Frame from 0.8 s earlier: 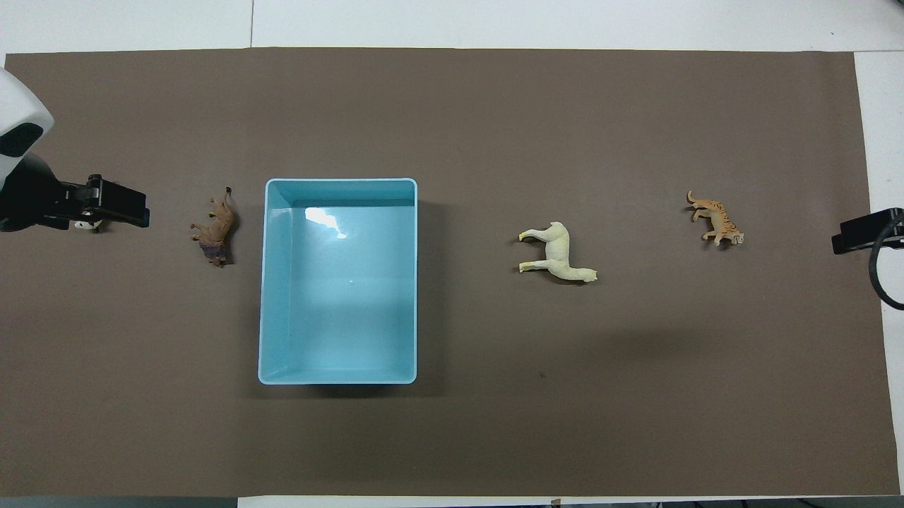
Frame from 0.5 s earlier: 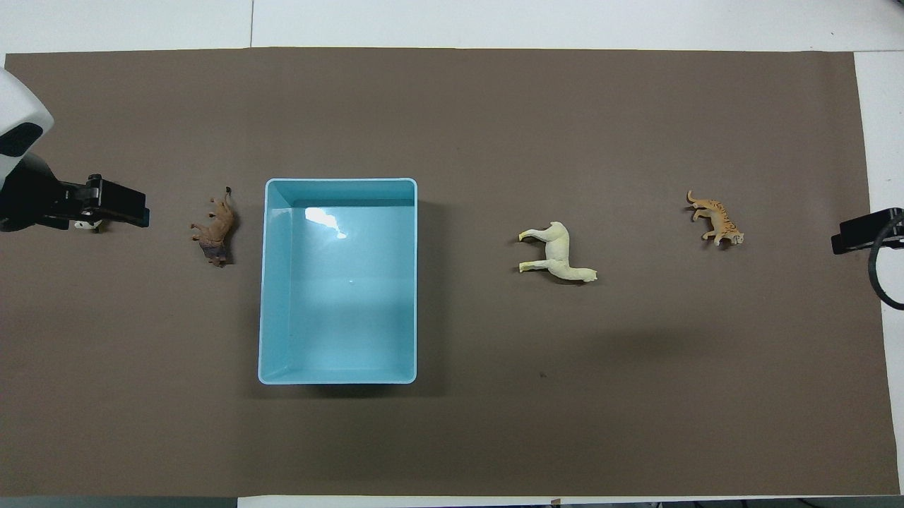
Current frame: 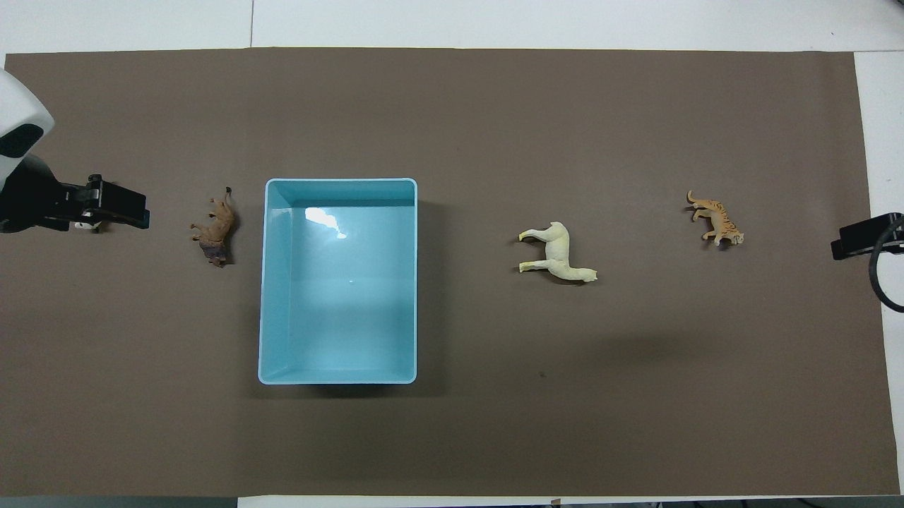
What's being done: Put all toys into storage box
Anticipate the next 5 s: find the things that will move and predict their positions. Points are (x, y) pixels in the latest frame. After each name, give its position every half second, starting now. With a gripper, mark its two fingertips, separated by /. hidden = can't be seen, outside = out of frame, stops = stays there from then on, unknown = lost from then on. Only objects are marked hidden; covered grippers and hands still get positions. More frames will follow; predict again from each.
brown toy lion: (215, 230) (215, 230) (215, 230) (215, 230) (215, 227) (220, 220) (257, 198) (334, 235) (357, 257) hidden hidden
orange toy tiger: (716, 220) (716, 220) (716, 220) (716, 220) (716, 220) (716, 220) (713, 223) (710, 215) (614, 198) hidden hidden
robot's left gripper: (139, 218)/(64, 221) (130, 191)/(60, 199) (189, 241)/(133, 247) (221, 237)/(169, 241) (235, 240)/(190, 244) (217, 231)/(194, 233) (266, 209)/(240, 216) (330, 241)/(281, 254) (156, 198)/(96, 200) (84, 212)/(29, 204) (103, 214)/(63, 207)
robot's right gripper: outside/(840, 250) (849, 216)/(784, 226) (786, 192)/(734, 212) (752, 198)/(710, 227) (738, 202)/(699, 228) (733, 211)/(701, 232) (723, 217)/(709, 225) (725, 204)/(711, 212) (610, 198)/(589, 203) (419, 260)/(397, 261) (348, 280)/(329, 280)

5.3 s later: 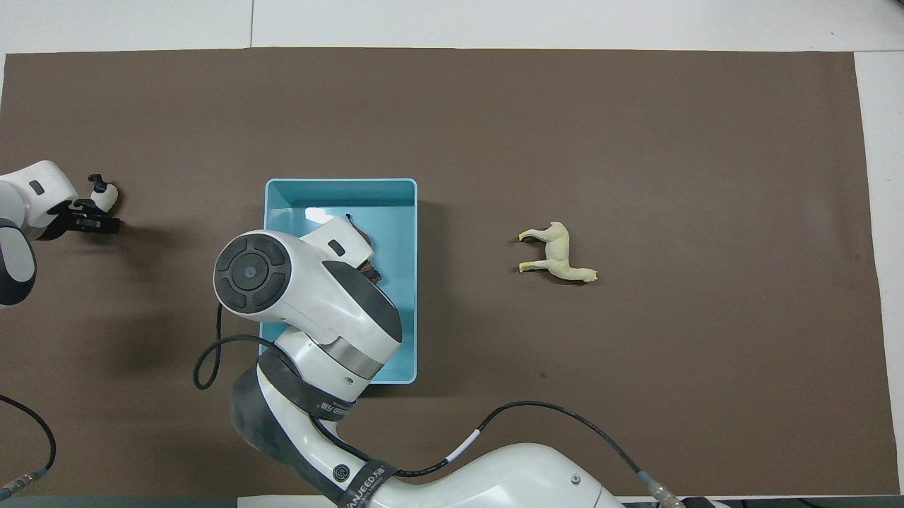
brown toy lion: (357, 257) hidden (357, 257) (362, 255) (364, 254) (364, 254) (364, 254) (364, 254) hidden hidden (371, 243)
orange toy tiger: hidden hidden (338, 316) (339, 328) (345, 336) (345, 336) (345, 336) hidden hidden hidden (340, 340)
toy panda: (97, 205) (91, 197) (116, 177) (273, 245) (346, 286) (346, 286) (346, 286) (346, 286) hidden (332, 292) (332, 292)
cream toy llama: (558, 254) (558, 254) (558, 254) (558, 254) (558, 254) (547, 252) (514, 252) (384, 257) hidden hidden (379, 306)
robot's left gripper: (109, 222)/(70, 216) (99, 213)/(81, 211) (170, 184)/(150, 187) (321, 230)/(292, 236) (261, 214)/(191, 233) (156, 251)/(76, 252) (135, 250)/(55, 249) stops
robot's right gripper: (349, 288)/(323, 287) (406, 258)/(345, 248) (541, 192)/(478, 189) (578, 223)/(527, 223) (572, 234)/(525, 234) (556, 239)/(534, 239) (504, 237)/(481, 236) (354, 267)/(353, 267) (356, 276)/(343, 274) (403, 264)/(345, 248) (576, 161)/(502, 143)

